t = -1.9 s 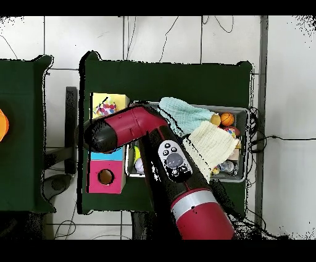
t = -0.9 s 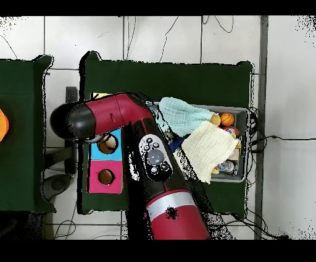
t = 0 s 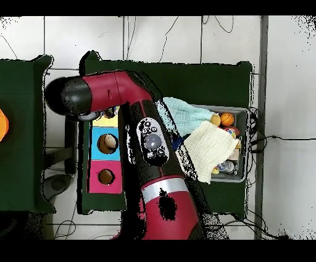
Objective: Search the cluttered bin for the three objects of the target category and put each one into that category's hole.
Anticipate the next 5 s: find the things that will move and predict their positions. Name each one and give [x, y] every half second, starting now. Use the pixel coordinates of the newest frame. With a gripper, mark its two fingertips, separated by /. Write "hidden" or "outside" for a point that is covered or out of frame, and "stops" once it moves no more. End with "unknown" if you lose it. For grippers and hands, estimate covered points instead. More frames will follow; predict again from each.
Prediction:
gripper: [93, 101]/[93, 101] [95, 94]/[95, 94] [104, 91]/[104, 91] [118, 88]/[118, 88] [120, 101]/[120, 101] [117, 108]/[117, 108] [111, 112]/[111, 112] [107, 116]/[107, 116] [107, 112]/[107, 112] [109, 111]/[109, 111] [110, 107]/[110, 107]

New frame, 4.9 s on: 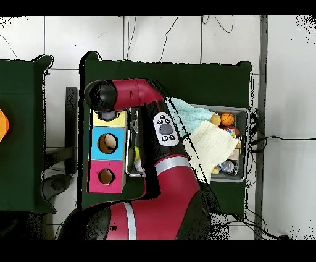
gripper: [110, 108]/[110, 108] [110, 106]/[110, 106] [110, 106]/[110, 106] [109, 107]/[114, 106] [109, 107]/[114, 106] [107, 108]/[114, 107] [104, 103]/[115, 101] [110, 96]/[122, 95] [137, 93]/[149, 93] [157, 99]/[168, 100] [168, 109]/[178, 110]

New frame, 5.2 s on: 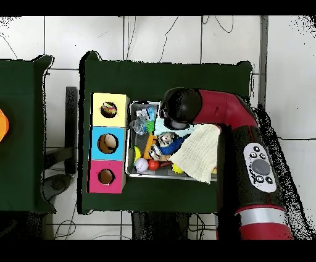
gripper: [172, 114]/[182, 115] [187, 120]/[197, 122] [209, 125]/[219, 127] [216, 130]/[225, 132] [213, 134]/[222, 135] [212, 133]/[221, 134] [219, 128]/[228, 129] [224, 126]/[233, 126] [224, 126]/[233, 126] [222, 126]/[230, 126] [218, 128]/[226, 128]

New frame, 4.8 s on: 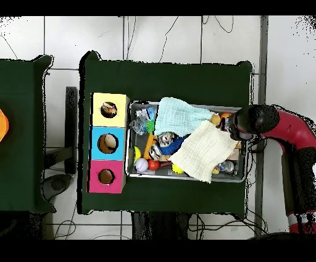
gripper: [220, 126]/[229, 126] [216, 129]/[224, 130] [209, 133]/[219, 132] [204, 144]/[215, 143] [207, 139]/[217, 138] [216, 135]/[225, 135] [223, 131]/[232, 132] [229, 124]/[238, 125] [232, 120]/[240, 121] [227, 123]/[235, 123] [225, 126]/[234, 126]

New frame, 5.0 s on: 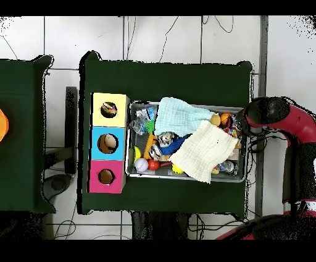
colorful polka-dot cloth: [229, 136] [229, 136] [229, 136] [228, 137] [227, 137] [226, 137] [226, 137] [224, 136] [210, 129] [174, 121] [146, 123]
cream muslin towel: [205, 151] [205, 151] [205, 151] [203, 152] [203, 152] [202, 152] [202, 152] [200, 152] [198, 155] stops
gripper: [225, 126]/[234, 126] [229, 130]/[237, 130] [231, 132]/[239, 132] [226, 136]/[234, 135] [223, 137]/[231, 137] [227, 137]/[227, 137] [227, 137]/[227, 137] [229, 136]/[229, 136] [220, 127]/[220, 127] [176, 119]/[176, 119] [138, 117]/[138, 117]

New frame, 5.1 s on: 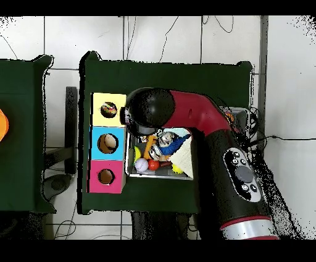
colorful polka-dot cloth: [141, 124] [125, 129] [118, 130] [109, 128] [108, 125] [108, 123] [109, 122] [101, 114] [103, 107] [105, 106] [106, 107]
gripper: [134, 117]/[134, 117] [128, 125]/[128, 125] [124, 121]/[124, 121] [110, 116]/[110, 116] [105, 114]/[105, 114] [113, 110]/[113, 110] [111, 106]/[111, 106] [98, 100]/[98, 100] [101, 89]/[101, 89] [110, 86]/[110, 86] [121, 88]/[121, 88]

